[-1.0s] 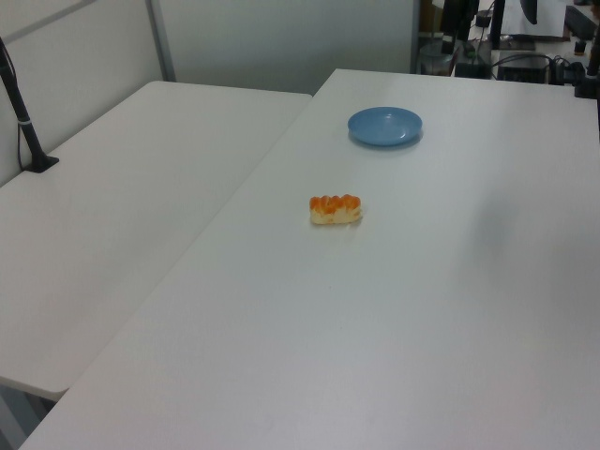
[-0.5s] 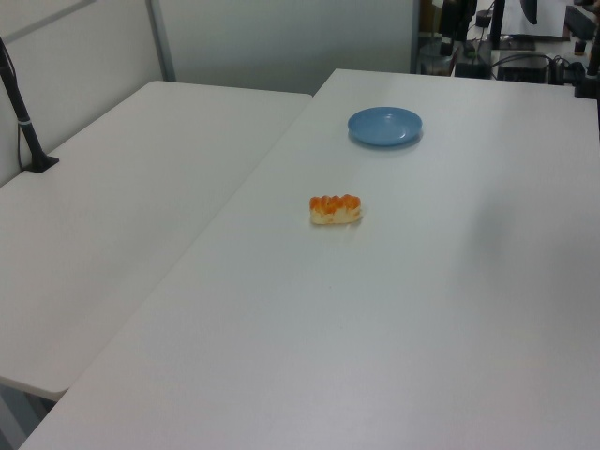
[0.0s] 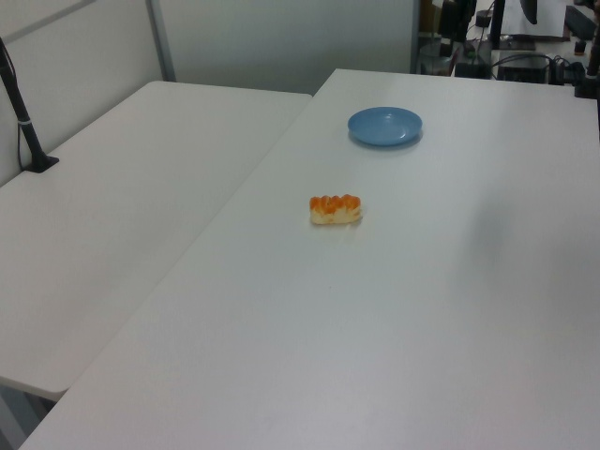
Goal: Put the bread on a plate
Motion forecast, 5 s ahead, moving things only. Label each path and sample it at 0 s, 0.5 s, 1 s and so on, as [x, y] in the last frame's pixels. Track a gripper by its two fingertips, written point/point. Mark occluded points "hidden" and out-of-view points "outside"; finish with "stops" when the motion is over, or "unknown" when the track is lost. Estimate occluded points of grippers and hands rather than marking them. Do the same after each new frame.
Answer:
orange-topped bread roll: [336, 210] [336, 210] [336, 210] [336, 210] [336, 210] [336, 210] [336, 210] [334, 212] [331, 188] [351, 133] [363, 107]
gripper: [460, 43]/[446, 57] [459, 48]/[446, 63] [456, 59]/[444, 74] [449, 73]/[438, 88] [401, 117]/[394, 136] [352, 174]/[347, 195] [345, 198]/[340, 221] [344, 206]/[339, 221] [339, 195]/[338, 198] [358, 134]/[355, 136] [370, 111]/[367, 113]

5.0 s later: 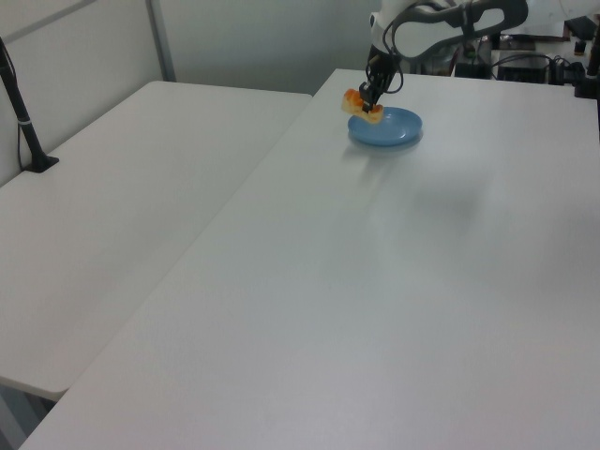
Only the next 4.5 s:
orange-topped bread roll: [362, 107] [376, 111] [387, 119] [393, 122] stops
gripper: [370, 109]/[367, 112] [382, 115]/[379, 117] [394, 121]/[392, 123] [402, 119]/[389, 129] [415, 90]/[393, 103] [451, 36]/[422, 41] [475, 4]/[446, 9] [469, 18]/[449, 28] [457, 25]/[442, 39] [458, 30]/[443, 46]

